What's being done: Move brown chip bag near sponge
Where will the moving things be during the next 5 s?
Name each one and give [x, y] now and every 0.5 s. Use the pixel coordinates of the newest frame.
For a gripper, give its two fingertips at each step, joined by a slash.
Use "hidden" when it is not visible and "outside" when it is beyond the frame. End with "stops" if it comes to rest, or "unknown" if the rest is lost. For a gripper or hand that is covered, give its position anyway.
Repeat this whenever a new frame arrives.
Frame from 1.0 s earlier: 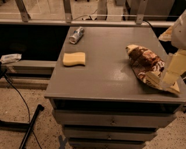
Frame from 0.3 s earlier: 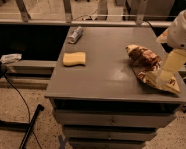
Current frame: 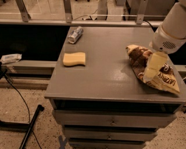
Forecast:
brown chip bag: [151, 69] [152, 68] [152, 67] [152, 67] [152, 67] [152, 66] [148, 50] [138, 29] [124, 15] [113, 23] [108, 39]
robot gripper: [147, 80]/[148, 46] [139, 76]/[146, 57] [140, 73]/[145, 63] [141, 71]/[145, 66] [141, 71]/[145, 66] [141, 71]/[145, 65] [140, 52]/[144, 47] [133, 29]/[137, 25] [120, 13]/[124, 9] [109, 22]/[113, 18] [106, 38]/[109, 33]

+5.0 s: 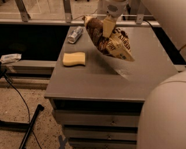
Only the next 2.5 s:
brown chip bag: [108, 39] [105, 47] [105, 47] [105, 48] [103, 51] [102, 54]
robot gripper: [106, 38]/[109, 33] [102, 46]/[105, 41] [102, 46]/[106, 38] [104, 46]/[108, 33] [109, 45]/[114, 26] [112, 45]/[119, 22]

